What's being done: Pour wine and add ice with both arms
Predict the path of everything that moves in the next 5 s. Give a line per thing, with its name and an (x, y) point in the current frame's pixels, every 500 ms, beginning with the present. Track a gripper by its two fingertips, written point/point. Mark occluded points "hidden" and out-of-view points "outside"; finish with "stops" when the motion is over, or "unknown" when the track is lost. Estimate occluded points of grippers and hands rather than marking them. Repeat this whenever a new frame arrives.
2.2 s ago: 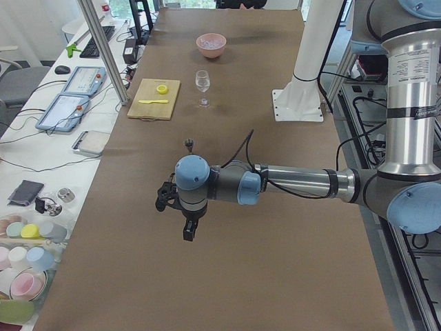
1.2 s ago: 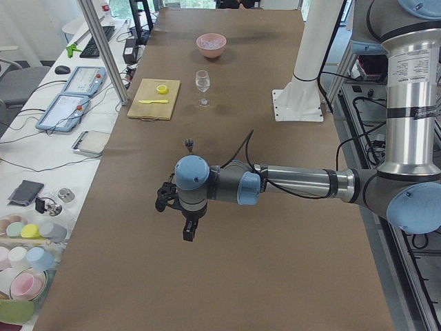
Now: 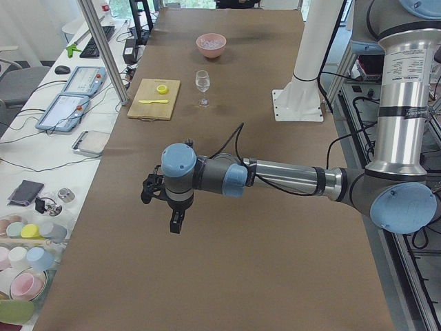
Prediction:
robot's left gripper: (178, 229)/(184, 205) (164, 220)/(174, 197) (155, 201)/(167, 180) (162, 160)/(171, 143) (180, 140)/(185, 125) (186, 139)/(186, 126) (186, 145)/(184, 130) (185, 148)/(182, 134) (186, 151)/(183, 137) (187, 154)/(184, 141) (186, 155)/(183, 142)

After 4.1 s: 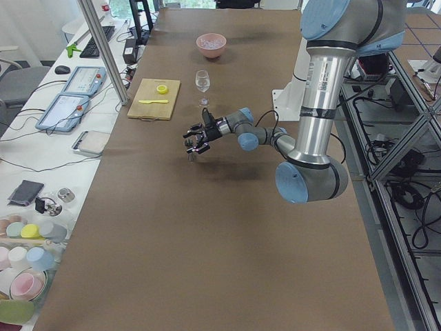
steel jigger: (190, 150) (190, 150) (190, 150) (190, 150) (190, 150) (190, 150) (190, 150) (190, 150) (194, 135) (198, 118) (203, 104)
robot's left gripper: (187, 152)/(183, 138) (186, 154)/(183, 141) (186, 155)/(183, 142) (185, 156)/(183, 144) (185, 154)/(183, 147) (186, 156)/(184, 149) (186, 157)/(185, 151) (187, 155)/(186, 152) (188, 141)/(188, 137) (193, 121)/(193, 118) (200, 107)/(202, 104)

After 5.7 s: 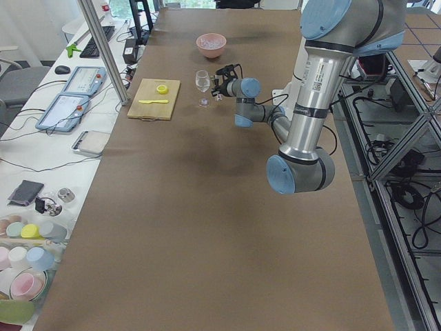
steel jigger: (216, 88) (213, 87) (210, 87) (207, 87) (207, 85) (207, 83) (206, 81) (205, 79) (203, 77) stops
robot's left gripper: (213, 90)/(216, 89) (210, 92)/(213, 91) (207, 93)/(210, 92) (206, 89)/(209, 88) (206, 85)/(209, 85) (206, 86)/(209, 85) (206, 85)/(209, 84) (204, 83)/(207, 83) (202, 83)/(205, 83) (200, 81)/(203, 82) (198, 79)/(201, 80)

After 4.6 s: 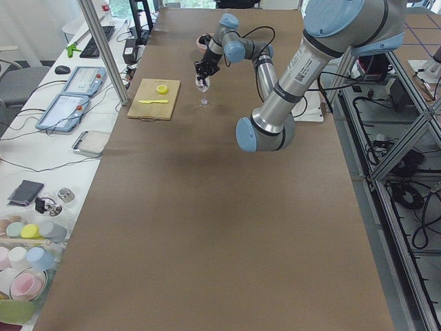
robot's left gripper: (199, 81)/(202, 81) (198, 79)/(201, 80) (198, 79)/(202, 80) (198, 79)/(202, 80) (199, 77)/(202, 79) (200, 78)/(203, 79) (200, 77)/(204, 79) (202, 74)/(205, 76) (203, 72)/(206, 73) (199, 76)/(202, 76) (198, 86)/(201, 84)

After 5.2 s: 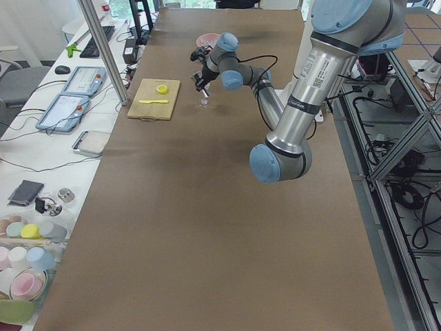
steel jigger: (200, 85) (194, 96) (188, 107) (184, 119) (183, 134) (181, 147) (183, 148) (184, 150) (185, 151) stops
robot's left gripper: (198, 91)/(201, 89) (195, 100)/(196, 97) (185, 112)/(185, 108) (182, 125)/(181, 122) (180, 140)/(179, 137) (179, 154)/(177, 151) (179, 155)/(178, 152) (181, 156)/(179, 152) (181, 157)/(180, 154) (181, 157)/(180, 153) (185, 161)/(181, 148)

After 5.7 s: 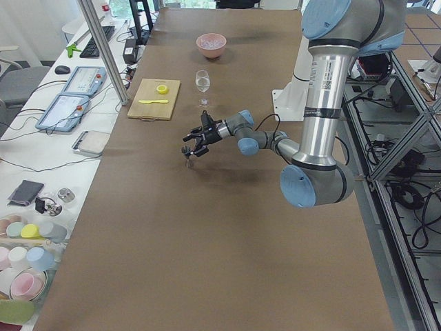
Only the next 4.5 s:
robot's left gripper: (185, 155)/(183, 141) (185, 146)/(185, 133) (184, 149)/(188, 137) (175, 154)/(184, 143) (163, 165)/(175, 152) (163, 185)/(174, 167) (166, 203)/(176, 181) (174, 225)/(185, 201) (188, 237)/(194, 212) (192, 237)/(196, 211)
robot's right gripper: (218, 4)/outside (217, 4)/outside (217, 4)/outside (217, 4)/outside (217, 4)/outside (216, 2)/outside (214, 7)/(214, 2) (210, 23)/(211, 16) (211, 33)/(212, 25) (209, 38)/(209, 31)

